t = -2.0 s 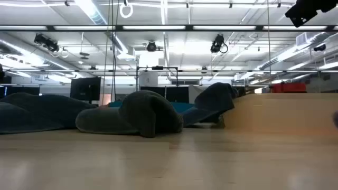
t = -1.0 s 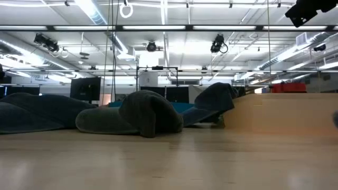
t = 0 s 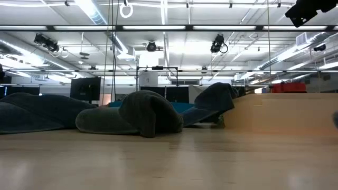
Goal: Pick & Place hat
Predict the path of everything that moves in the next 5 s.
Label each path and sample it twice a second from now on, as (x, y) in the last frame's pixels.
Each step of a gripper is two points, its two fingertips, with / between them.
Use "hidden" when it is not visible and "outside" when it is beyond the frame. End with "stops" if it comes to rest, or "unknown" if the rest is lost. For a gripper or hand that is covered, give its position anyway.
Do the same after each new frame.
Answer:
robot's left gripper: outside outside outside outside outside outside outside (108, 15)/(109, 13) (108, 15)/(109, 13) (108, 18)/(110, 16) (111, 39)/(113, 36)

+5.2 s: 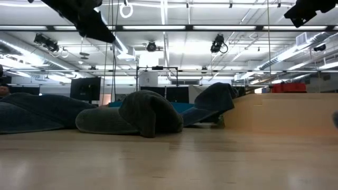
blue cloth: (210, 105) (210, 105) (210, 105) (210, 105) (210, 105) (210, 105) (210, 106) (211, 105) (222, 90) (240, 74) (250, 81)
robot's left gripper: (113, 43)/(115, 40) (115, 40)/(117, 36) (115, 40)/(117, 36) (119, 45)/(120, 41) (125, 44)/(127, 41) stops
robot's right gripper: (287, 15)/(285, 17) (286, 16)/(284, 18) (286, 16)/(284, 18) (270, 18)/(269, 19) (226, 34)/(224, 34) (211, 70)/(207, 69) (214, 99)/(210, 97) (212, 101)/(212, 101) (214, 67)/(214, 67) (259, 45)/(259, 45) (271, 52)/(272, 52)

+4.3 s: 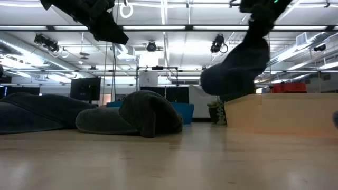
blue cloth: (236, 71) (246, 78) (256, 86) (266, 93) (274, 101) (278, 106) (278, 109) (278, 113) stops
orange plastic bin: (284, 113) (281, 113) (278, 113) stops
robot's left gripper: (126, 43)/(128, 40) (126, 43)/(128, 40) (126, 43)/(128, 40) (126, 43)/(128, 40) (126, 43)/(128, 40) (126, 43)/(128, 40) (125, 45)/(126, 42) (125, 45)/(126, 42) (115, 56)/(116, 54) (91, 68)/(91, 66) (84, 75)/(81, 68)
robot's right gripper: (242, 47)/(242, 47) (276, 48)/(276, 49) (273, 72)/(274, 72) (259, 79)/(261, 79) (258, 78)/(264, 80) (282, 82)/(287, 82) (307, 97)/(307, 97) (267, 79)/(267, 79) (225, 55)/(225, 56) stops

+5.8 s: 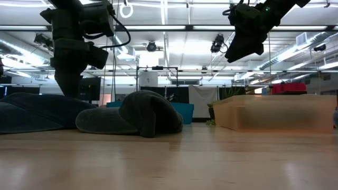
blue cloth: (41, 113) (41, 113) (41, 113) (58, 86) (107, 67) (137, 63) (139, 64) (141, 64) (145, 66) (173, 69) (240, 63)
robot's left gripper: (73, 102)/(74, 99) (83, 94)/(84, 88) (72, 113)/(71, 111) (70, 83)/(70, 83) (115, 49)/(114, 50) (129, 49)/(128, 50) (130, 46)/(129, 47) (133, 46)/(131, 47) (142, 44)/(135, 46) stops
robot's right gripper: (227, 57)/(229, 61) (227, 57)/(229, 61) (227, 57)/(229, 61) (227, 57)/(229, 61) (221, 52)/(222, 55) (177, 38)/(179, 40) (161, 63)/(164, 65) (166, 74)/(167, 75) (169, 75)/(169, 75) (189, 51)/(189, 51) (264, 51)/(264, 51)

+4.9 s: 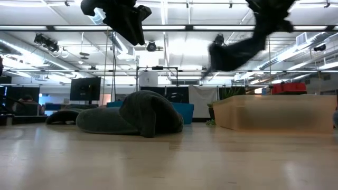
blue cloth: (278, 113) (277, 115) (274, 115) (271, 115) stops
blue cloth: (235, 55) (259, 92) stops
dark grey cloth: (76, 115) (76, 115) (76, 115) (76, 115) (76, 115) (76, 115) (76, 115) (76, 115) (74, 109) (90, 81) (138, 74)
robot's left gripper: (142, 44)/(136, 45) (142, 45)/(136, 45) (142, 45)/(136, 45) (134, 49)/(132, 47) (98, 56)/(98, 58) (93, 72)/(95, 72) (95, 100)/(99, 100) (92, 109)/(96, 109) (89, 111)/(89, 111) (102, 70)/(102, 70) (144, 64)/(144, 64)
robot's right gripper: (251, 44)/(251, 44) (272, 85)/(273, 85) (274, 81)/(277, 83) (255, 44)/(257, 48) (234, 47)/(234, 51) (237, 52)/(237, 56) stops

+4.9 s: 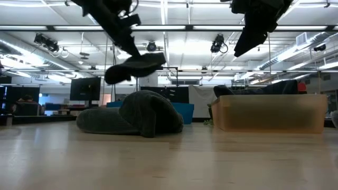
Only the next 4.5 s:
dark grey cloth: (135, 68) (150, 87) hidden hidden hidden hidden hidden hidden hidden (143, 112)
dark grey cloth: (132, 116) (132, 116) (132, 116) (132, 116) (132, 116) (132, 116) (132, 116) (132, 116) (136, 116) (143, 79)
blue plastic bin: (150, 113) (150, 113) (146, 113) (141, 112) stops
robot's left gripper: (140, 59)/(140, 59) (157, 83)/(157, 83) (150, 95)/(150, 95) (142, 106)/(142, 106) (141, 105)/(138, 107) (146, 68)/(142, 69) (143, 61)/(136, 59) (145, 81)/(129, 77) (149, 112)/(136, 115) (147, 82)/(145, 83)

